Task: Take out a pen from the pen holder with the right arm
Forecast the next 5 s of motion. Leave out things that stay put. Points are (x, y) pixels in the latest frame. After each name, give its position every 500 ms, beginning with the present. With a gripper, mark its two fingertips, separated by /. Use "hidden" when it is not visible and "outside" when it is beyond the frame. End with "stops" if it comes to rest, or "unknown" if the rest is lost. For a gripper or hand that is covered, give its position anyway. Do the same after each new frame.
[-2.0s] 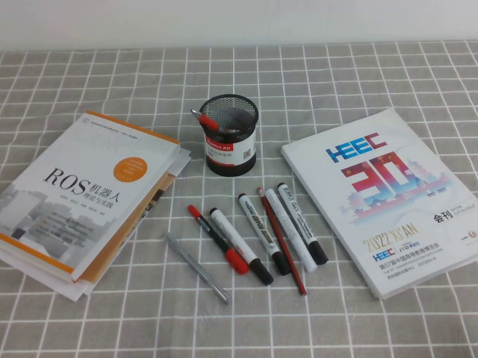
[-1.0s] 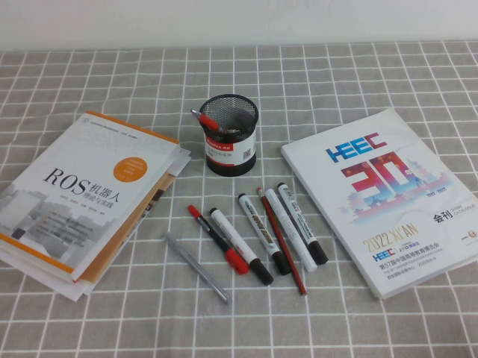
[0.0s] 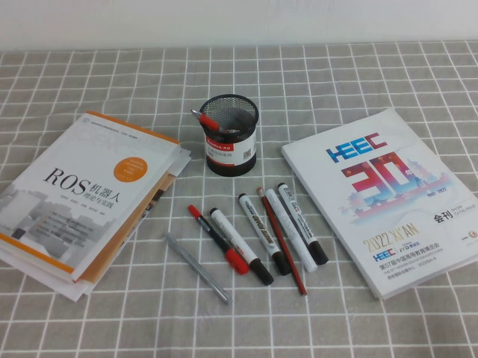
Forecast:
black robot gripper: outside outside outside outside (379, 198)/(400, 189) (276, 166)/(306, 142) (199, 144)/(226, 113) (190, 140)/(216, 111) (181, 136)/(207, 109) (180, 133)/(204, 110) (191, 124)/(199, 116)

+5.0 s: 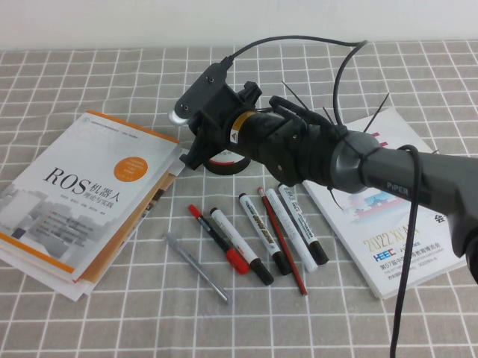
red gel pen: hidden hidden hidden hidden (232, 58) (240, 169) (237, 238) (218, 245) (208, 251) (199, 259) (199, 259)
black robot gripper: (191, 124)/(199, 116) (193, 120)/(200, 113) (193, 118)/(200, 111) (192, 107)/(199, 100) (199, 25)/(208, 19) (211, 128)/(220, 123) (210, 196)/(219, 192) (192, 208)/(202, 203) (184, 208)/(205, 198) (187, 193)/(208, 183) (300, 177)/(317, 164)

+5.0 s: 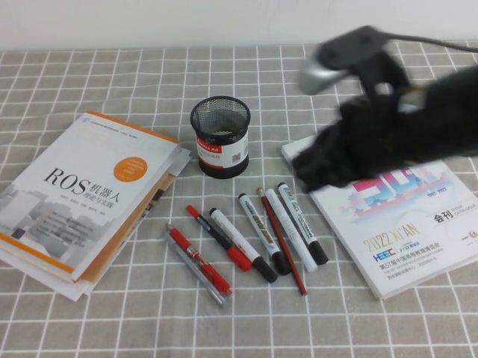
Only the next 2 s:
black robot gripper: (300, 177)/(317, 164) (457, 248)/(469, 233) outside outside outside

